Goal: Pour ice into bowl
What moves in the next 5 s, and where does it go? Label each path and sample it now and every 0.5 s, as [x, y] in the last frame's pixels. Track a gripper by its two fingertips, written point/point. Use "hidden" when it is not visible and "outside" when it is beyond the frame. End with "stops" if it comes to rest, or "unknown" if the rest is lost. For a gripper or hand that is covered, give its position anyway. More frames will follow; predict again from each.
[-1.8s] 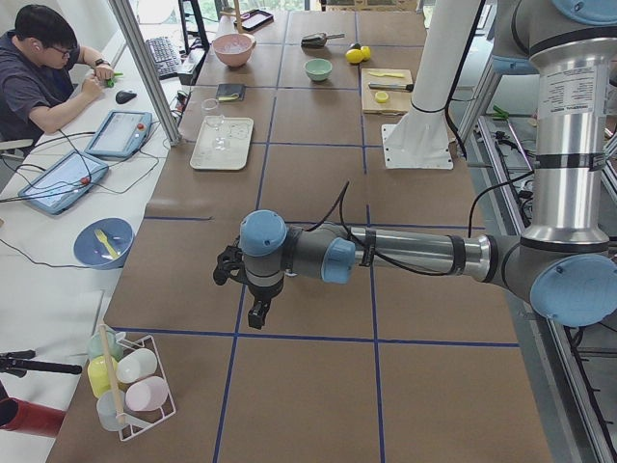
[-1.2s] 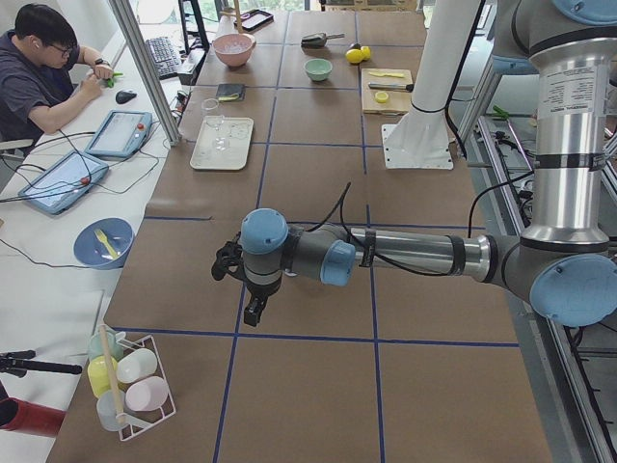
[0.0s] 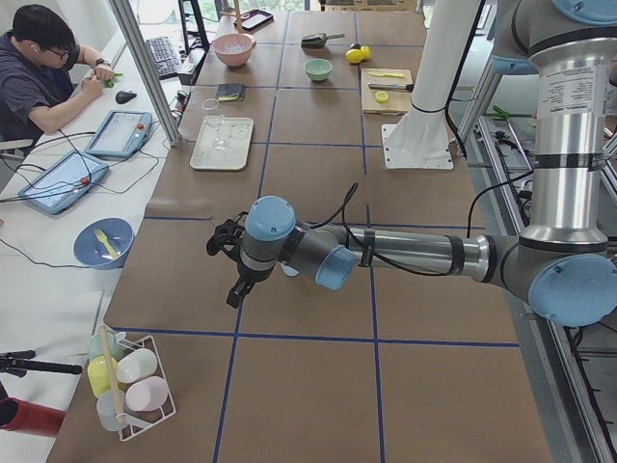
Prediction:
green bowl: [318, 69] [318, 69] [318, 69] [318, 69] [318, 69] [318, 70] [315, 76] [311, 83] [308, 94] [305, 117] [301, 140]
robot's right gripper: [321, 11]/[319, 3] [312, 9]/[308, 1] [313, 25]/[307, 20] [315, 54]/[311, 46] [317, 67]/[313, 58] [315, 68]/[313, 64] [314, 65]/[313, 64] [309, 67]/[308, 67] [307, 87]/[307, 87] [305, 112]/[306, 112] [301, 135]/[301, 134]

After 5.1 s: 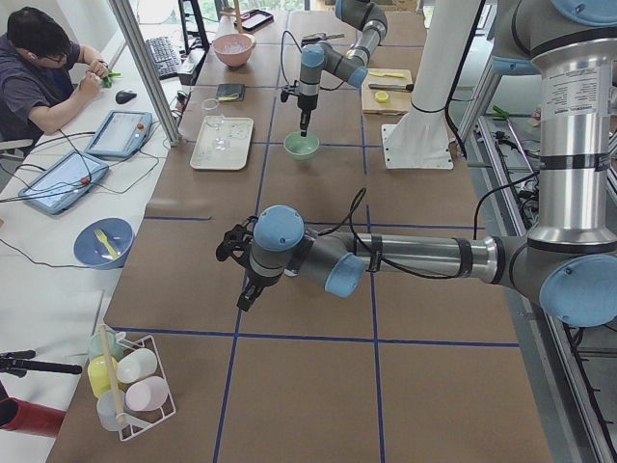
robot's left gripper: [247, 303]/[267, 275] [247, 303]/[267, 275] [247, 303]/[267, 275] [245, 301]/[265, 273] [226, 276]/[252, 253] [218, 245]/[243, 223] [230, 228]/[248, 207] [266, 237]/[276, 213] [287, 250]/[292, 226] [296, 262]/[299, 238] [297, 266]/[300, 243]
robot's right gripper: [302, 137]/[302, 136] [302, 141]/[303, 139] [294, 132]/[296, 121] [284, 86]/[282, 75] [285, 40]/[278, 31] [301, 19]/[293, 13] [308, 17]/[301, 10] [310, 16]/[303, 9] [313, 14]/[307, 7] stops

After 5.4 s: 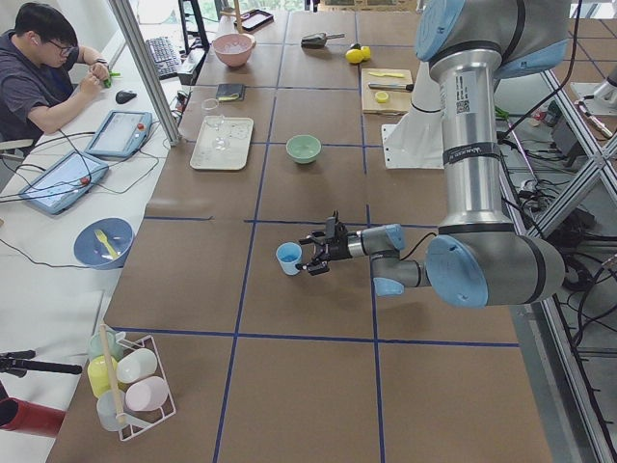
light blue cup: [289, 258] [289, 258] [289, 258] [289, 258] [289, 258] [287, 243] [283, 217] [279, 192] [285, 176] [292, 161] [295, 150]
robot's left gripper: [295, 266]/[298, 244] [294, 275]/[297, 252] [291, 276]/[293, 254] [287, 273]/[290, 251] [283, 276]/[285, 255] [281, 264]/[284, 248] [272, 239]/[280, 227] [265, 198]/[275, 192] [260, 171]/[271, 168] [278, 158]/[287, 161] [284, 149]/[292, 157]
robot's right gripper: [315, 13]/[308, 6] [314, 13]/[308, 6] [313, 13]/[307, 6] [313, 12]/[306, 5] [312, 12]/[306, 5] [312, 11]/[305, 4] [312, 11]/[306, 4] [312, 9]/[308, 1] [317, 6]/outside stops

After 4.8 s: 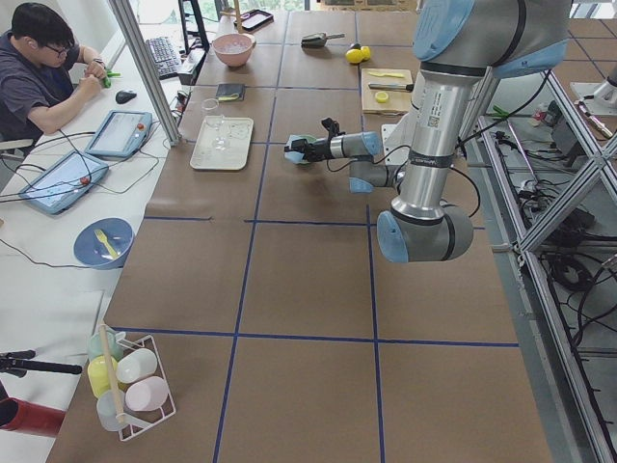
light blue cup: [296, 150] [294, 150] [292, 149] [292, 146] [292, 142] [291, 138] [288, 132] [284, 134] [278, 149] [272, 164] [269, 185]
robot's left gripper: [284, 150]/[293, 157] [282, 147]/[289, 158] [282, 143]/[287, 157] [283, 138]/[287, 154] [284, 133]/[286, 150] [284, 132]/[286, 149] [282, 122]/[284, 139] [272, 124]/[278, 138] [256, 139]/[266, 150] [254, 168]/[267, 168] [260, 202]/[271, 193]

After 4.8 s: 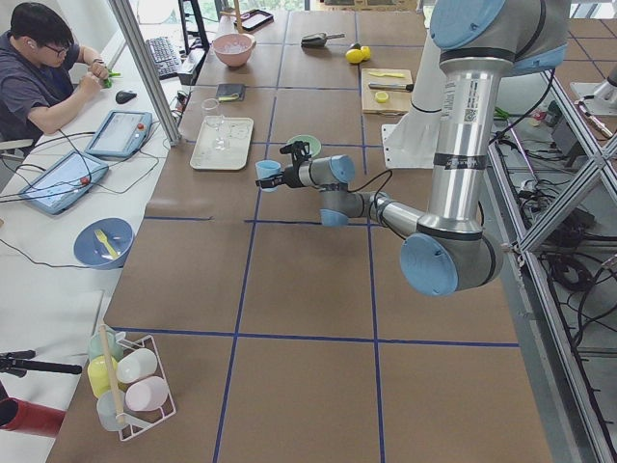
light blue cup: [268, 175] [271, 208] [273, 239] [281, 248] [288, 256] [290, 258] [291, 259] [292, 259] [294, 260] stops
robot's left gripper: [258, 190]/[270, 183] [260, 224]/[267, 211] [264, 251]/[268, 235] [276, 260]/[280, 244] [281, 269]/[284, 254] [284, 271]/[288, 256] [285, 273]/[290, 256] [285, 273]/[290, 252] [282, 267]/[287, 244] [282, 256]/[287, 233] [278, 239]/[290, 220]

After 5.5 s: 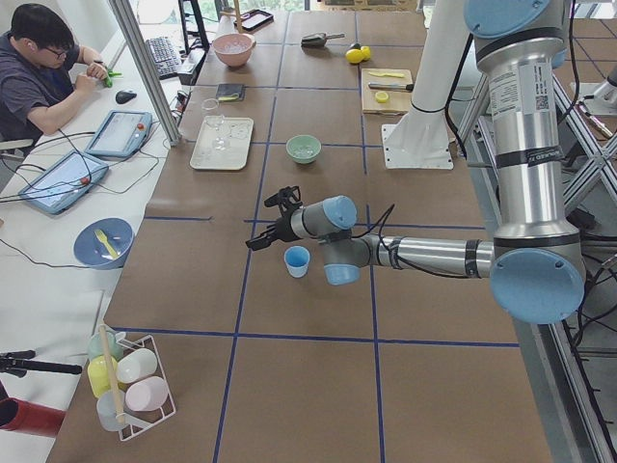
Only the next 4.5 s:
robot's left gripper: [250, 243]/[269, 229] [219, 275]/[240, 257] [222, 314]/[237, 287] [252, 337]/[265, 303] [255, 343]/[269, 308] stops
robot's right gripper: [319, 3]/outside [318, 2]/outside [316, 2]/outside [310, 7]/outside [301, 28]/[297, 22] [299, 62]/[297, 56] [298, 101]/[299, 91] [297, 131]/[299, 119] [299, 143]/[301, 131] [301, 141]/[301, 139]

